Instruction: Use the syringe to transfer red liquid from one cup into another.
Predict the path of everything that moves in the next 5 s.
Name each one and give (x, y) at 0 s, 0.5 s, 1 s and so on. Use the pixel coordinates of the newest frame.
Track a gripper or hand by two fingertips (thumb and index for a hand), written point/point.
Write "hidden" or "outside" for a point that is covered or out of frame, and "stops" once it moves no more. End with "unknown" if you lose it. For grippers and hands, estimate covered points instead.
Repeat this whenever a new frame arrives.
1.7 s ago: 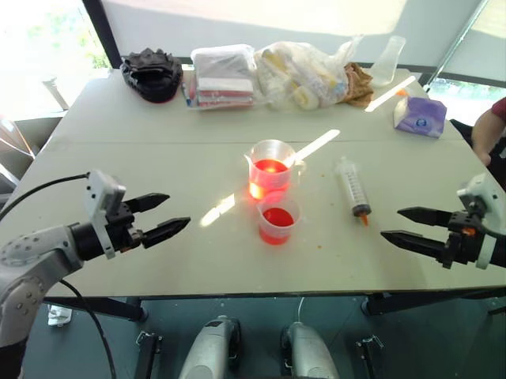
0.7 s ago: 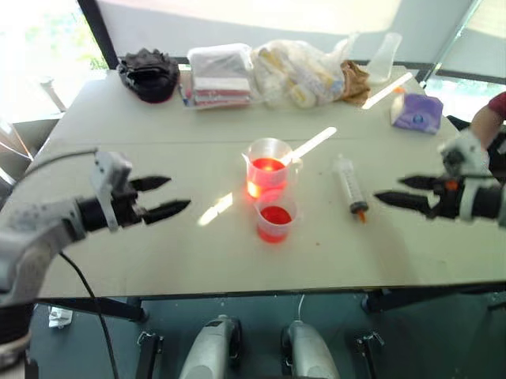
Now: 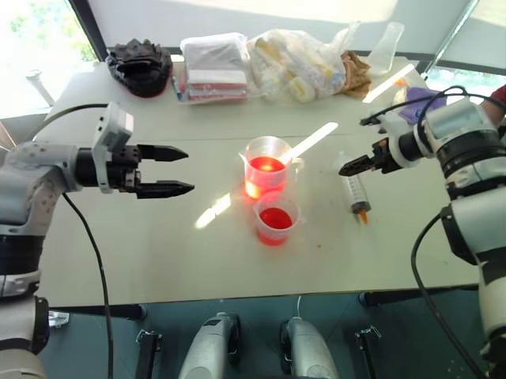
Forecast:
clear syringe with orange tip: (353, 188) (340, 131) (327, 74) (289, 68) (269, 99) (267, 102) (265, 102) (266, 110) (269, 119) (268, 125) (267, 118)
left gripper: (188, 156)/(195, 187) (178, 125)/(190, 156) (167, 95)/(185, 125) (174, 26)/(204, 48) (230, 7)/(254, 39) (238, 13)/(259, 48) (237, 18)/(257, 53) (256, 38)/(269, 62) (272, 64)/(276, 73) (271, 70)/(274, 77) (264, 55)/(270, 68)
right gripper: (338, 174)/(345, 169) (324, 115)/(337, 109) (310, 57)/(329, 48) (272, 63)/(296, 51) (253, 99)/(275, 89) (251, 102)/(274, 92) (250, 103)/(272, 92) (250, 111)/(273, 100) (253, 119)/(276, 108) (253, 125)/(275, 116) (251, 125)/(273, 116)

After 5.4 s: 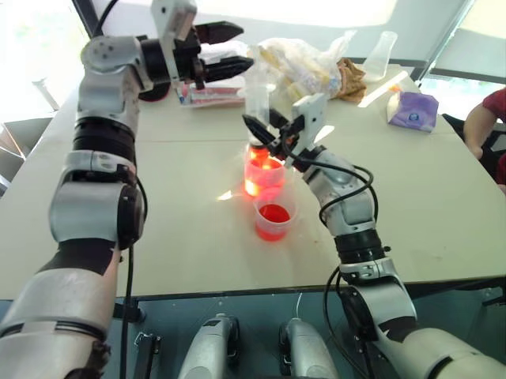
clear syringe with orange tip: (258, 109) (274, 83) (294, 85) (290, 118) (289, 136) (291, 140) (284, 148) (286, 152) (298, 139) (339, 105) (338, 177)
left gripper: (244, 30)/(254, 62) (191, 62)/(204, 85) (201, 69)/(215, 92) (245, 59)/(254, 83) (284, 57)/(289, 81) (306, 72)/(307, 81) (302, 88)/(303, 95) (303, 96)/(304, 104) (282, 92)/(284, 107) (194, 112)/(206, 126) (195, 178)/(211, 193)
right gripper: (242, 115)/(265, 107) (258, 89)/(281, 81) (271, 100)/(303, 92) (269, 127)/(298, 118) (269, 141)/(297, 132) (271, 145)/(299, 137) (263, 152)/(291, 143) (267, 151)/(294, 141) (278, 138)/(306, 129) (320, 103)/(344, 97) (322, 169)/(333, 166)
human hand on the left: (482, 153)/(478, 159) (482, 153)/(478, 159) (479, 155)/(477, 161) (470, 138)/(465, 140) (456, 115)/(448, 112) (451, 118)/(445, 115) (455, 120)/(448, 117) (477, 136)/(466, 135) (490, 167)/(487, 173) outside outside

